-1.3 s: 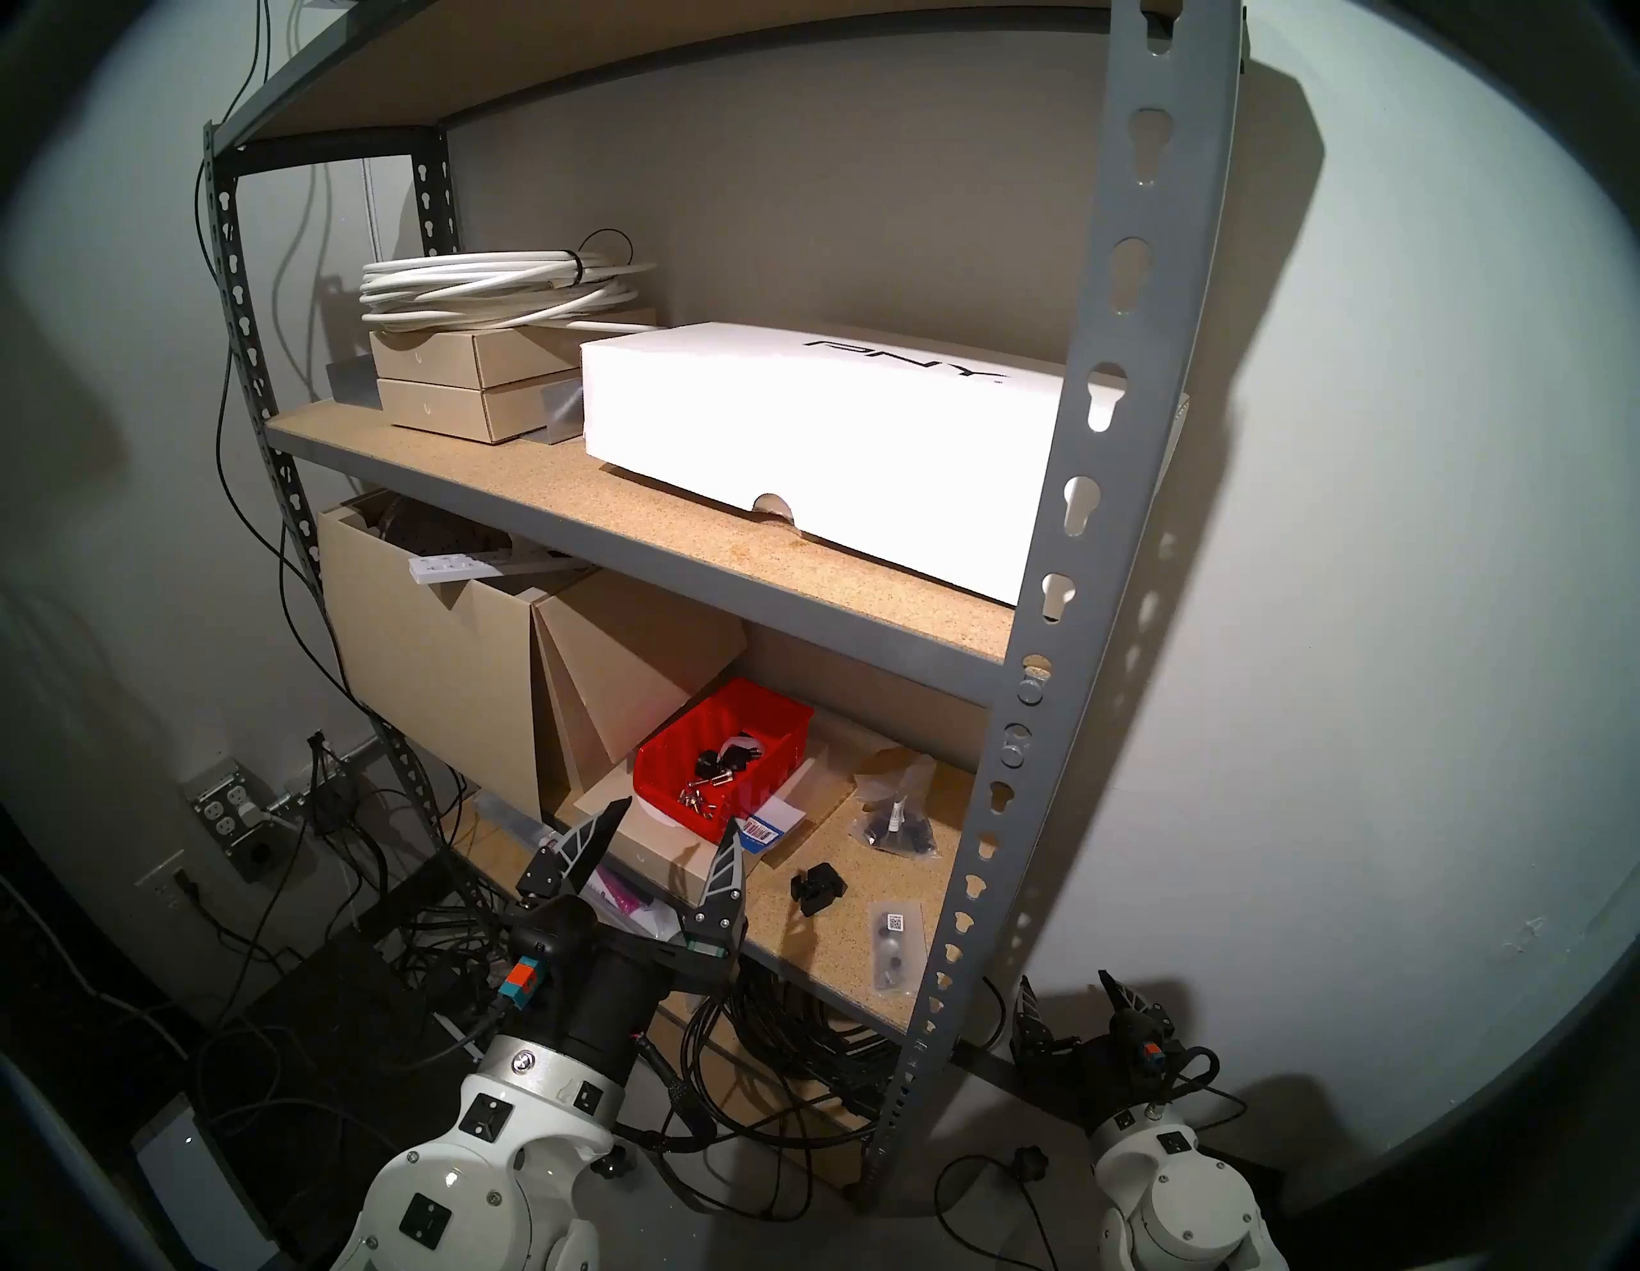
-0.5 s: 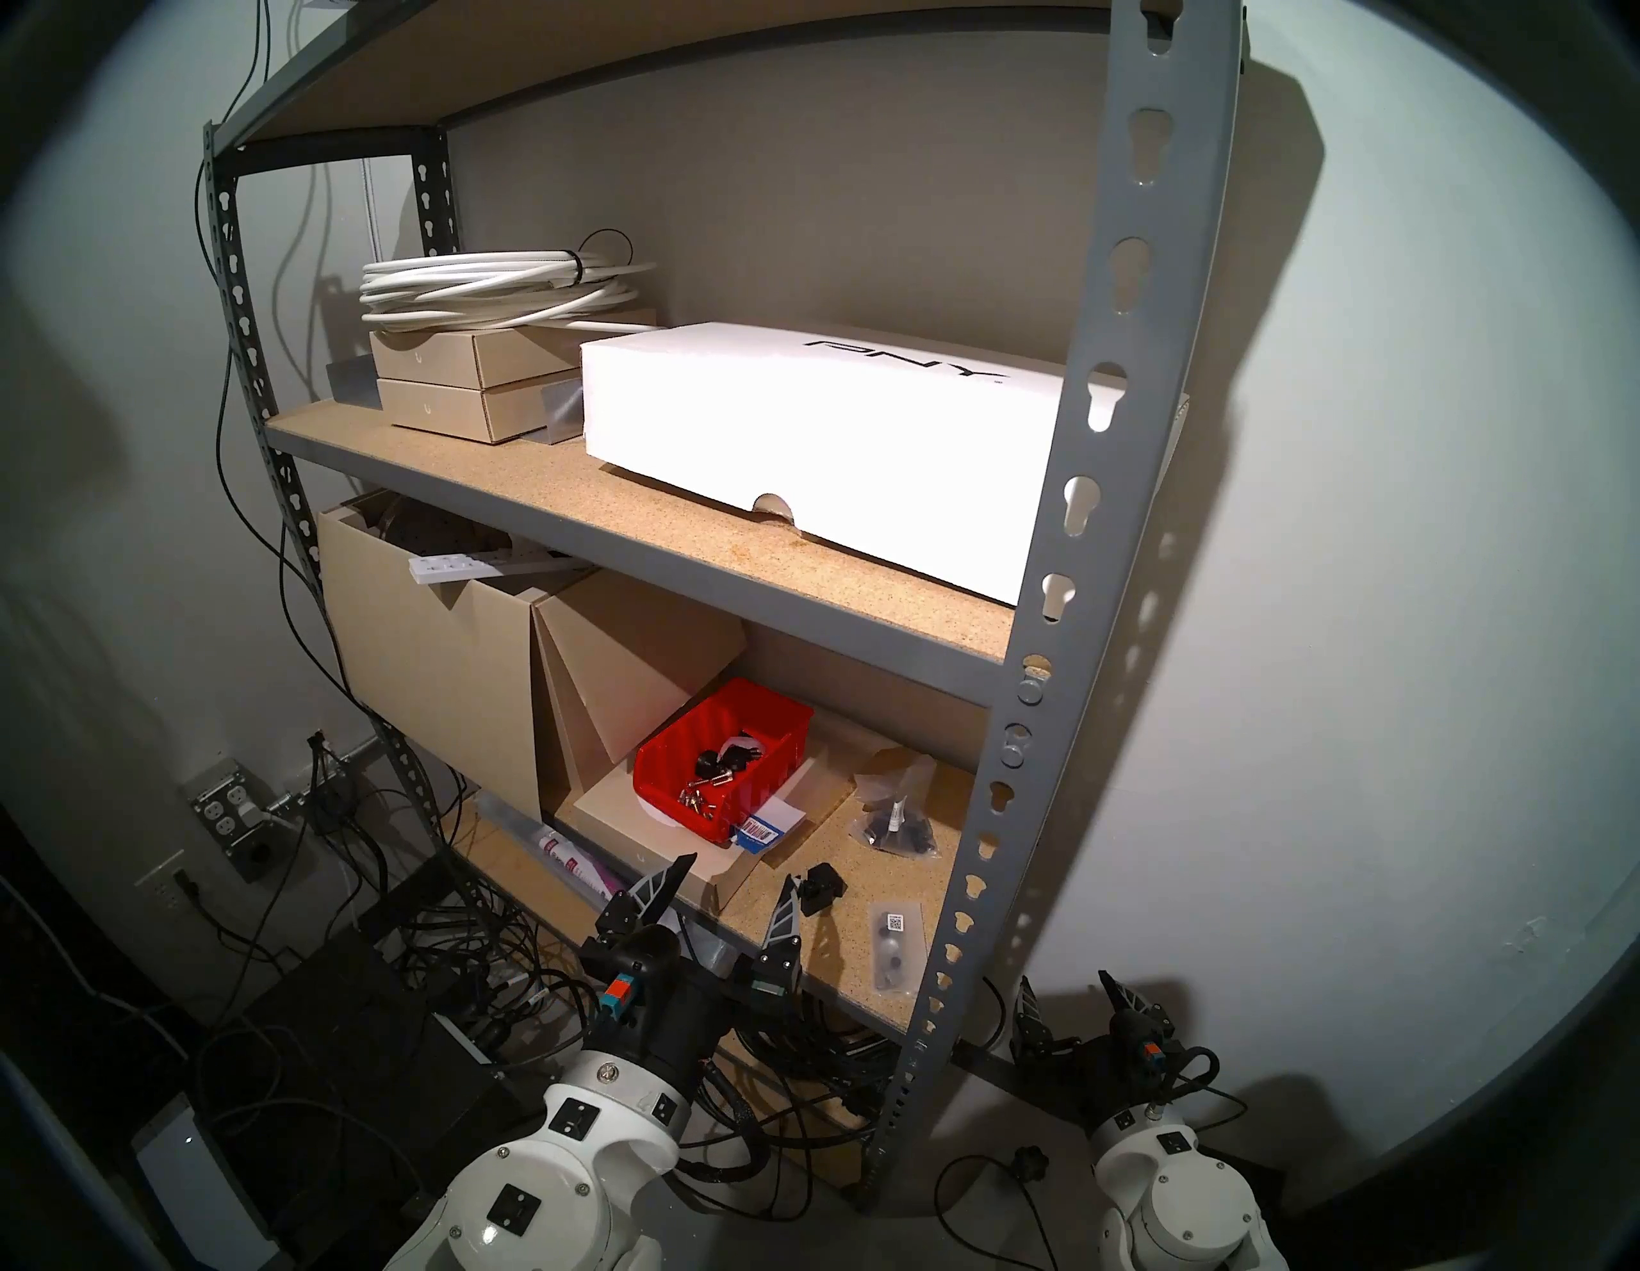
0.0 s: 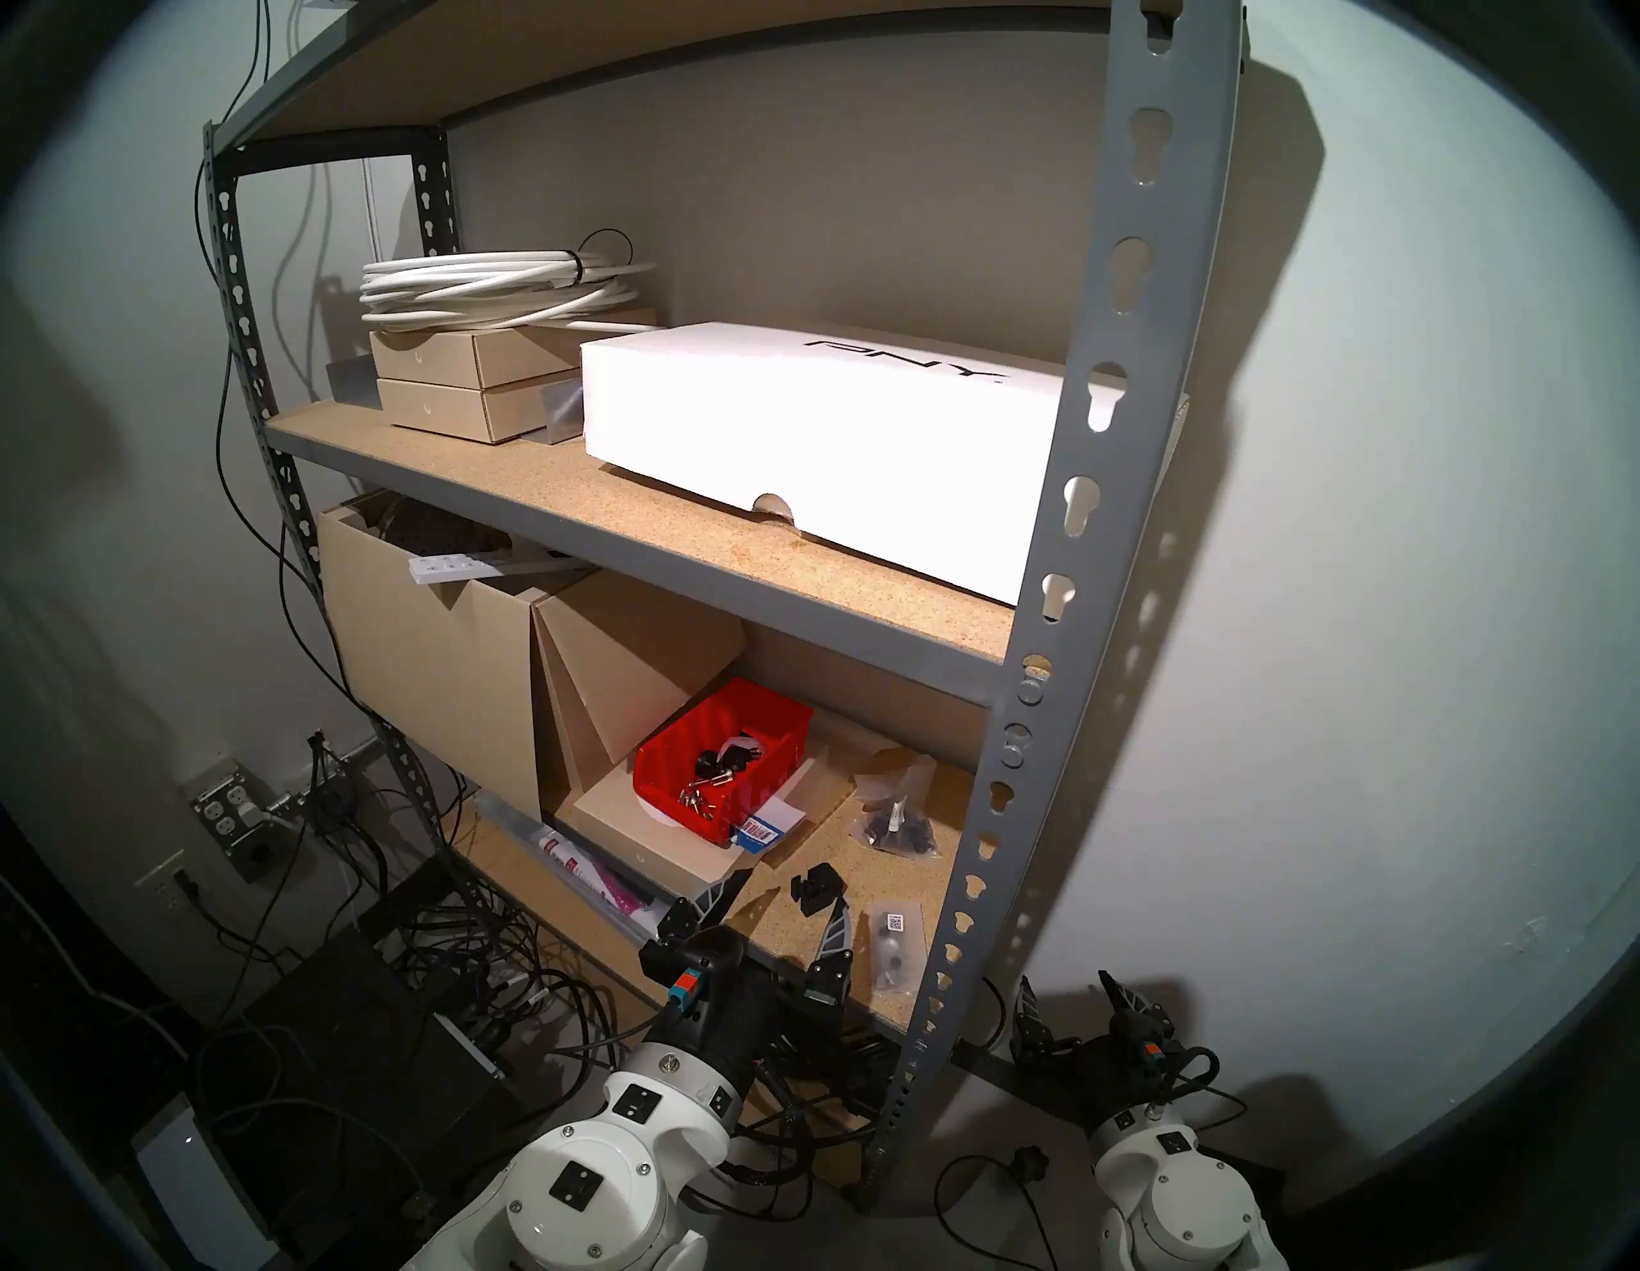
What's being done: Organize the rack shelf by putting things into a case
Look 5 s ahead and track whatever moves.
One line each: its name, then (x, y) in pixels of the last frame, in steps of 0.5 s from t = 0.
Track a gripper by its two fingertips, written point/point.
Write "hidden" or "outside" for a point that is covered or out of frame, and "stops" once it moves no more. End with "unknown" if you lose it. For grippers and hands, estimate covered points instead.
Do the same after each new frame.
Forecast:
robot's left gripper: (751, 874)/(839, 902) (765, 887)/(850, 914) (756, 864)/(839, 888) (766, 869)/(845, 894) (788, 870)/(866, 896) (791, 882)/(866, 909) (805, 865)/(878, 893) (810, 863)/(882, 892) (839, 862)/(885, 880) (834, 860)/(868, 872) (824, 866)/(853, 875)

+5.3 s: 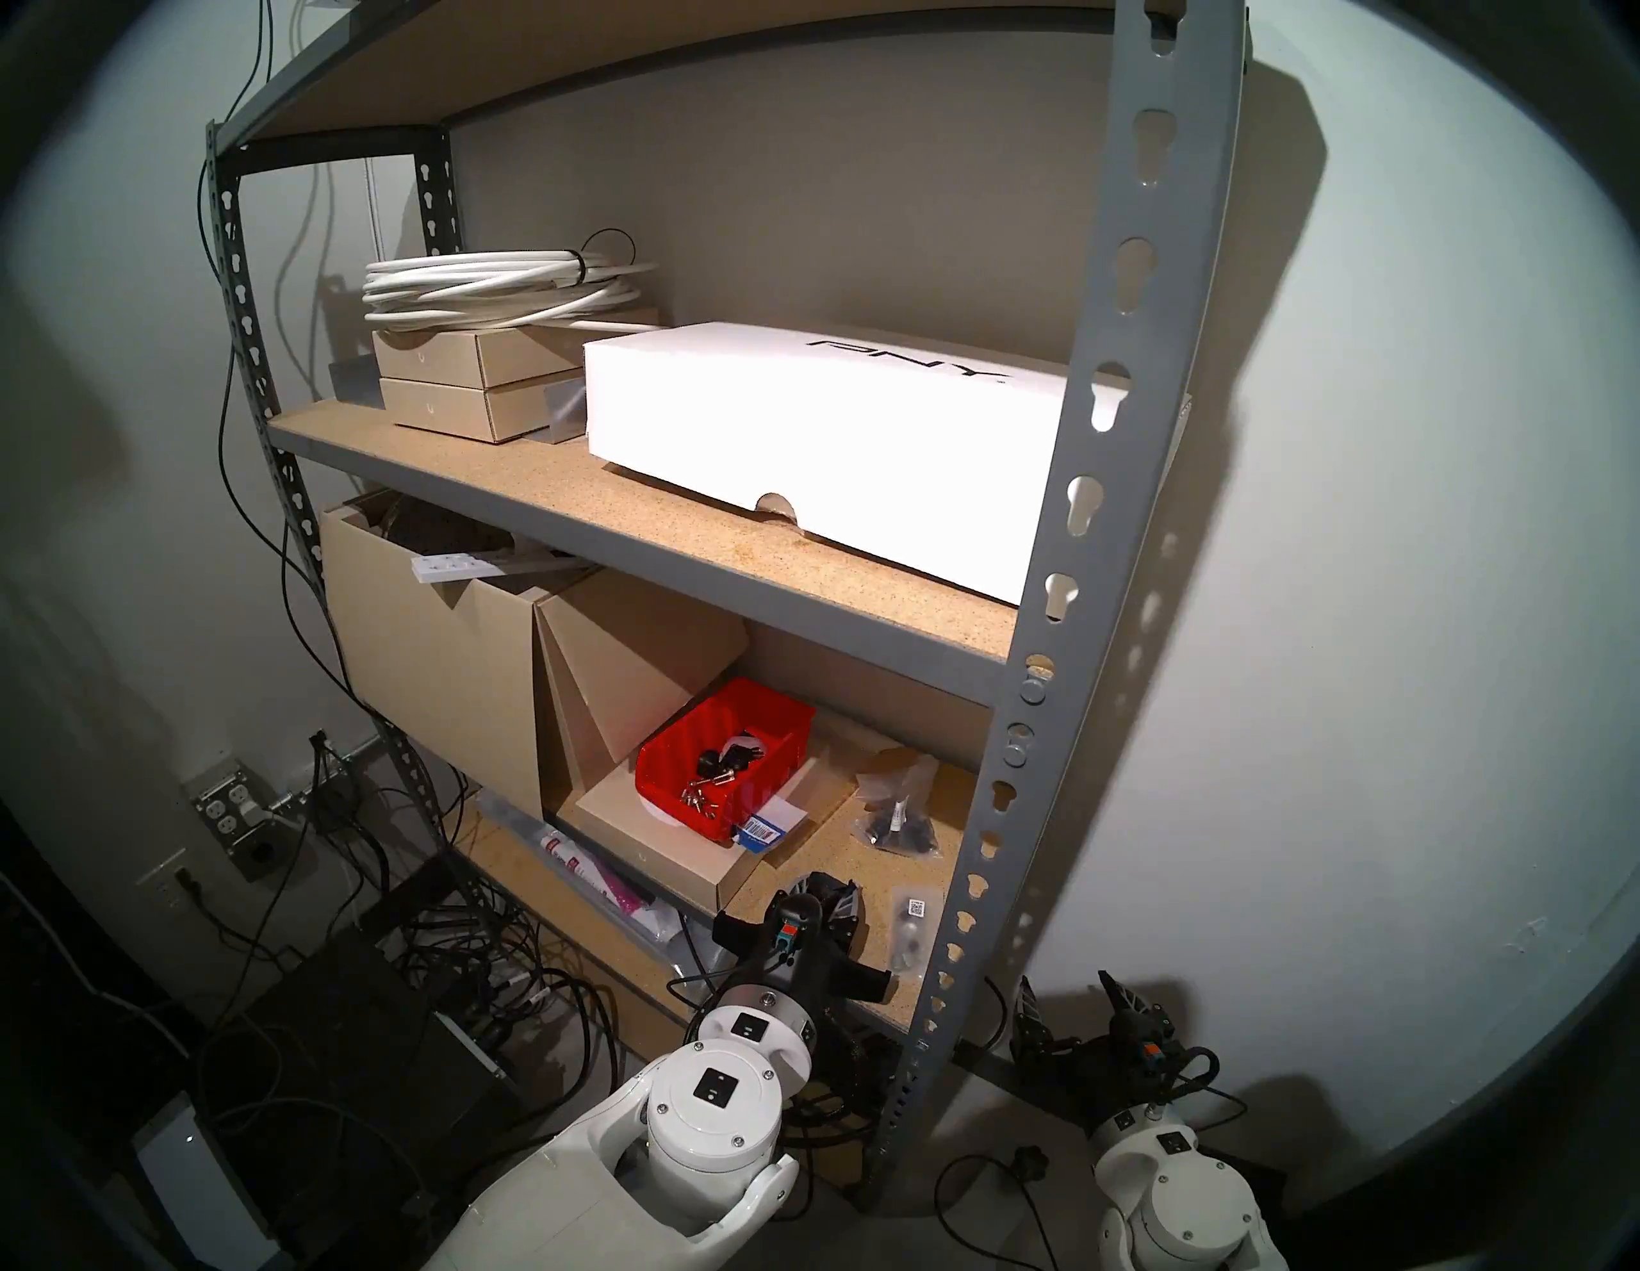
black plastic knob: (825, 892) (817, 849) (809, 806) (766, 766) (710, 741) (679, 737) (666, 746) (676, 748) (692, 747) (707, 746) (728, 748)
robot's left gripper: (822, 877)/(849, 887) (814, 837)/(843, 847) (807, 788)/(838, 797) (760, 750)/(793, 758) (706, 723)/(739, 729) (673, 721)/(705, 726) (656, 732)/(685, 736) (664, 720)/(692, 724) (679, 723)/(705, 729) (697, 718)/(722, 723) (707, 717)/(731, 723)

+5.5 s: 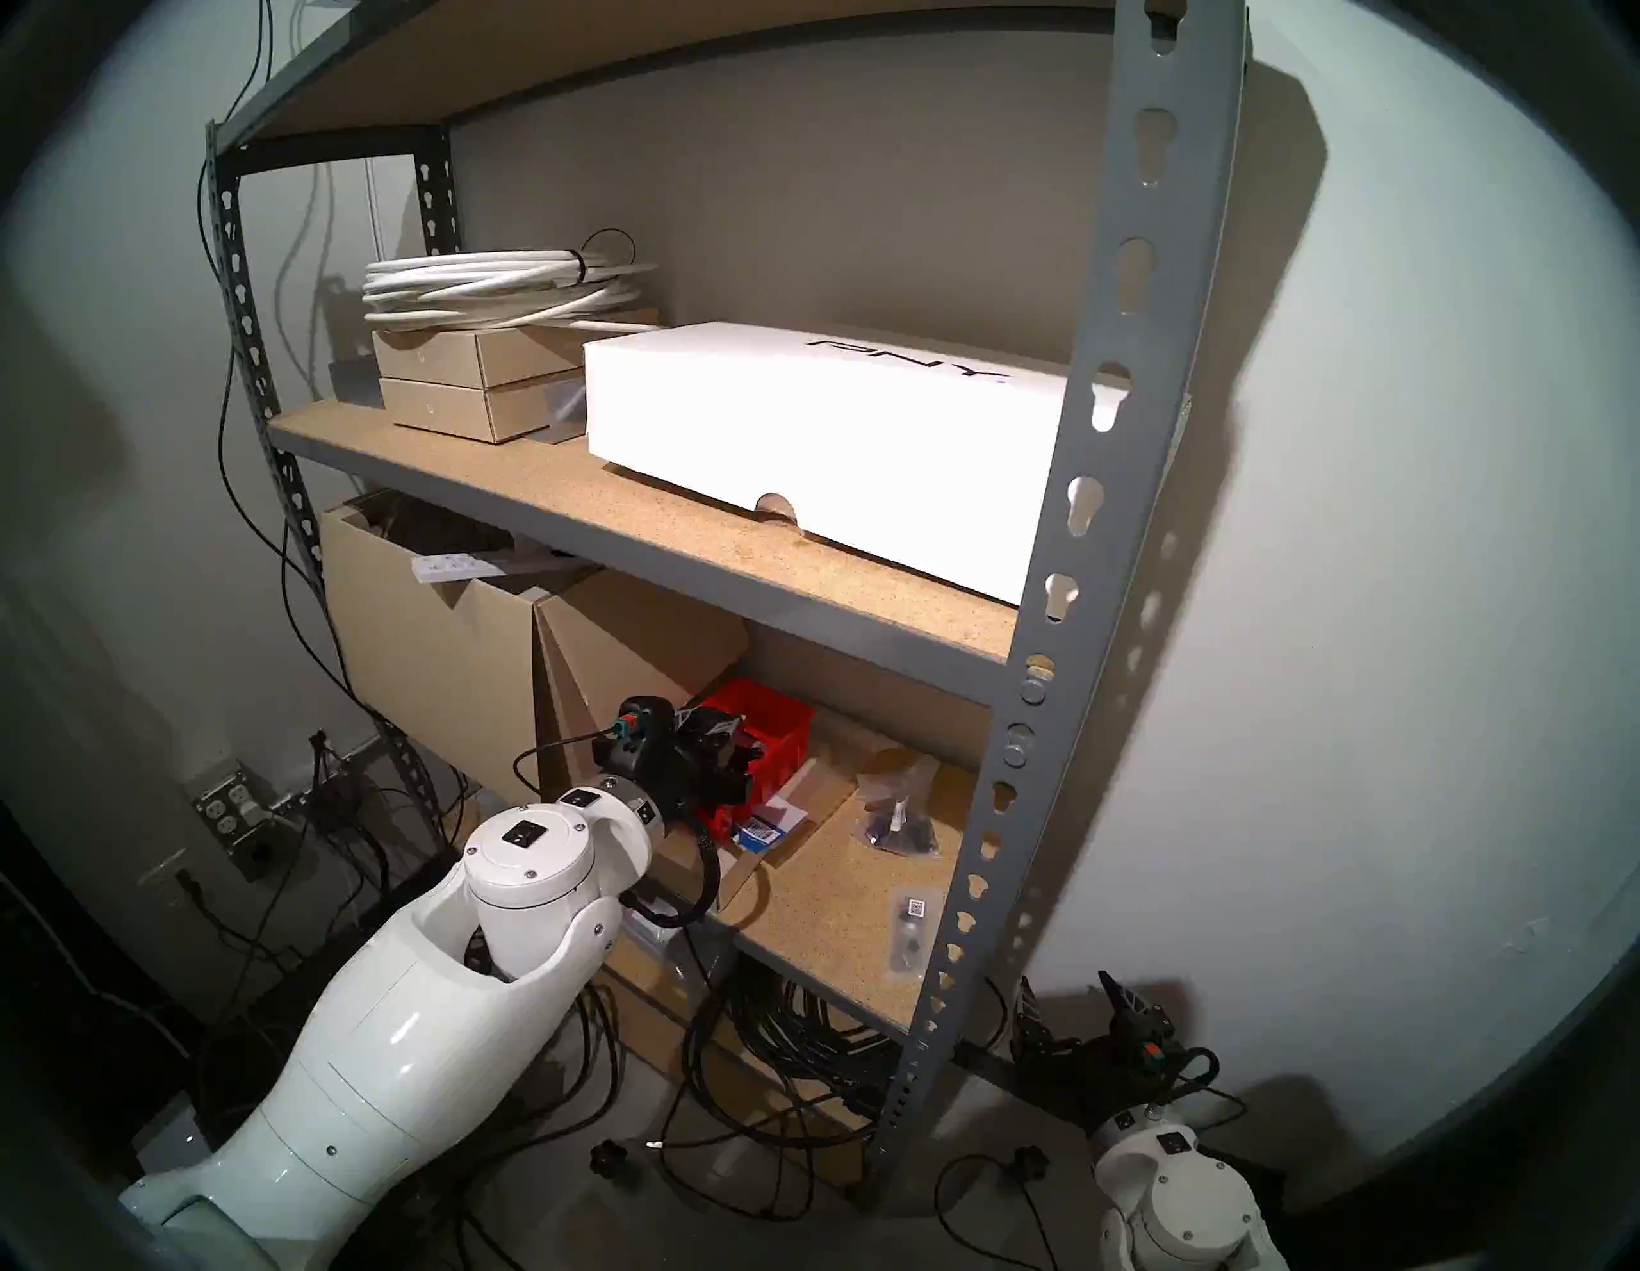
robot's left gripper: (713, 711)/(737, 717) (713, 704)/(742, 712) (722, 706)/(754, 715) (707, 693)/(773, 712) (705, 669)/(774, 687) (732, 672)/(790, 690) (781, 744)/(842, 766) (809, 792)/(871, 820) stops

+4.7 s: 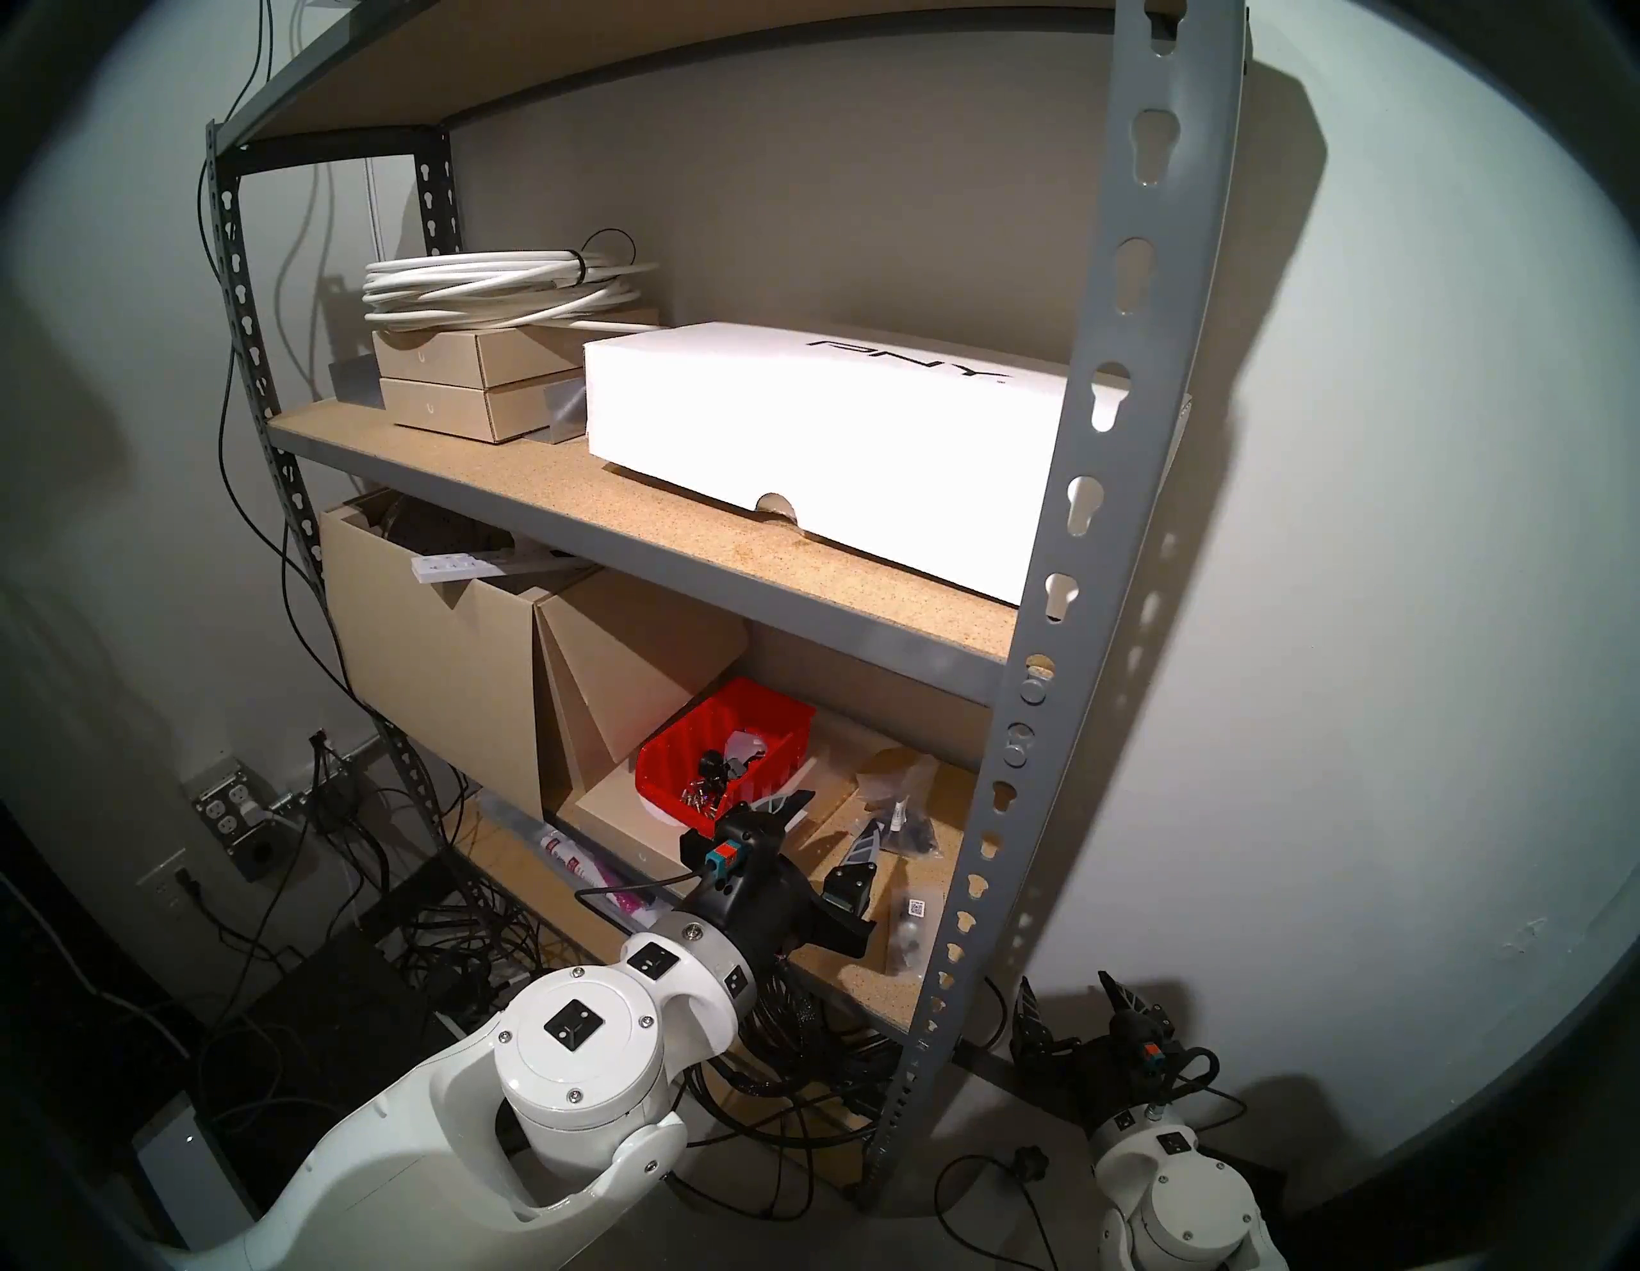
clear bag of silver parts: (912, 933) (912, 933) (912, 933) (912, 933) (912, 933) (912, 933) (912, 933) (910, 935) (901, 925) (893, 912) (884, 899)
robot's left gripper: (811, 799)/(874, 829) (810, 805)/(893, 846) (816, 832)/(897, 877) (831, 859)/(907, 900) (850, 864)/(924, 906) (858, 866)/(930, 909) (858, 869)/(929, 913) (848, 887)/(917, 933) (847, 892)/(916, 937) (865, 903)/(893, 920) (875, 885)/(878, 887)

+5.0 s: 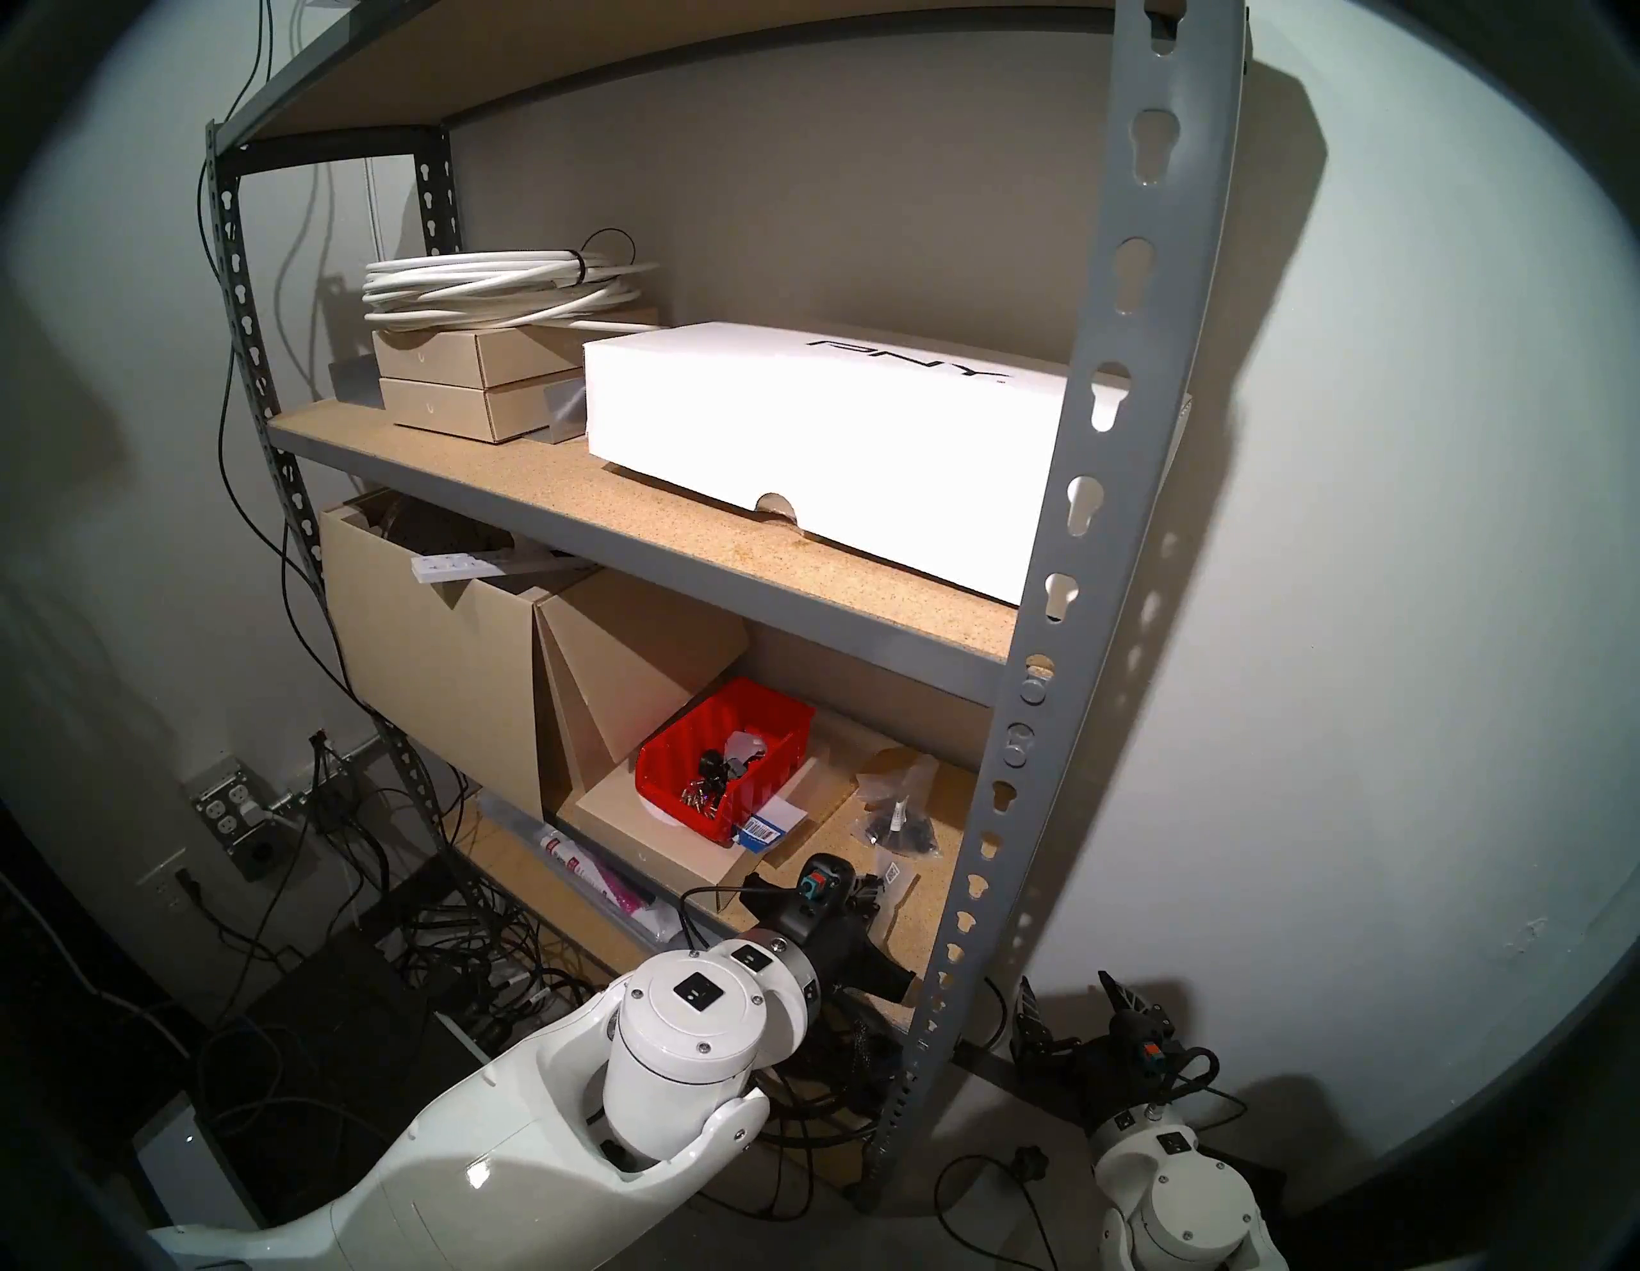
clear bag of silver parts: (884, 899) (889, 858) (835, 807) (792, 769) (765, 755) (738, 741) (729, 734) (732, 731) (740, 722) (734, 724) (730, 751)
robot's left gripper: (875, 885)/(878, 887) (879, 846)/(882, 848) (826, 799)/(829, 801) (780, 756)/(783, 757) (750, 739)/(752, 740) (723, 722)/(726, 722) (717, 718)/(720, 719) (725, 712)/(727, 712) (734, 704)/(736, 704) (727, 703)/(740, 704) (713, 698)/(762, 704)

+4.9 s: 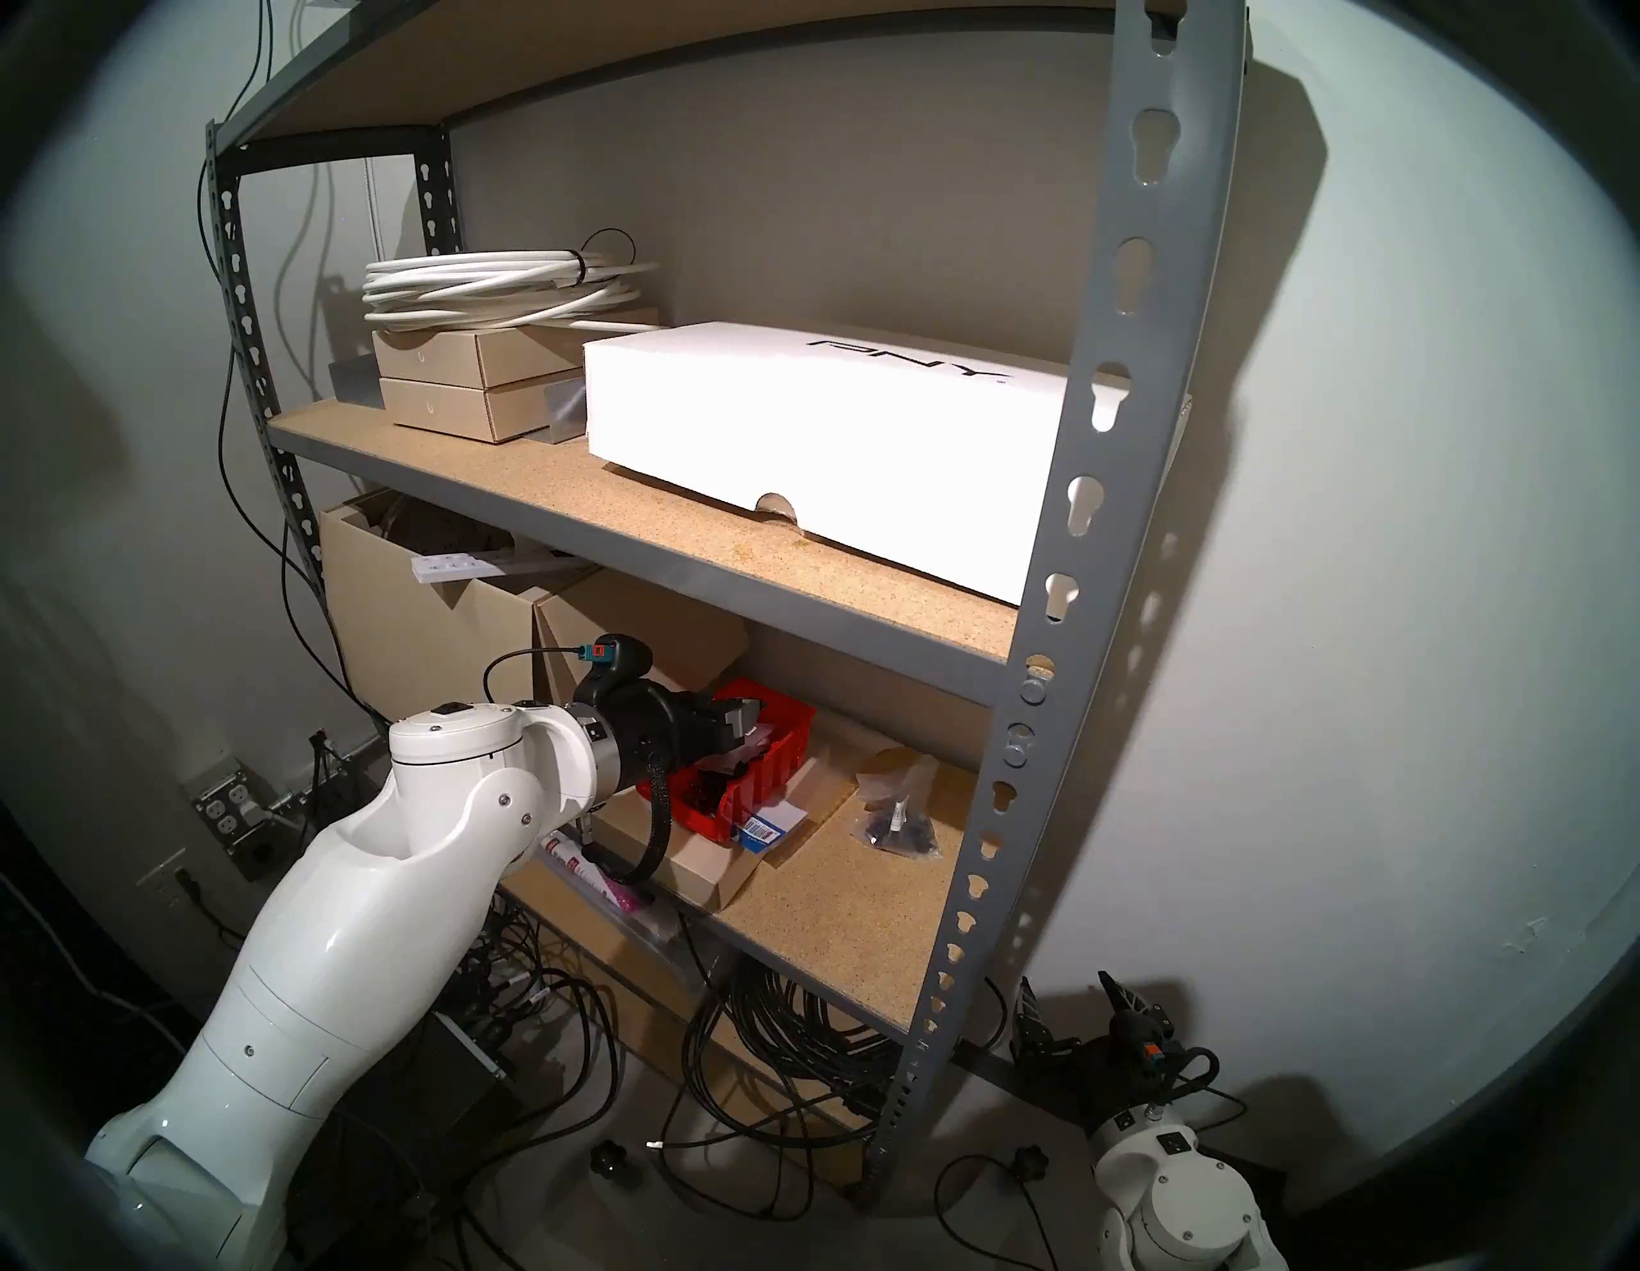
robot's left gripper: (712, 698)/(761, 704) (713, 697)/(762, 702) (713, 696)/(762, 702) (713, 696)/(762, 702) (713, 696)/(762, 702) (709, 696)/(769, 705) (710, 670)/(778, 687) (744, 694)/(816, 726) (784, 718)/(859, 758) (818, 740)/(894, 786) (831, 768)/(906, 812)

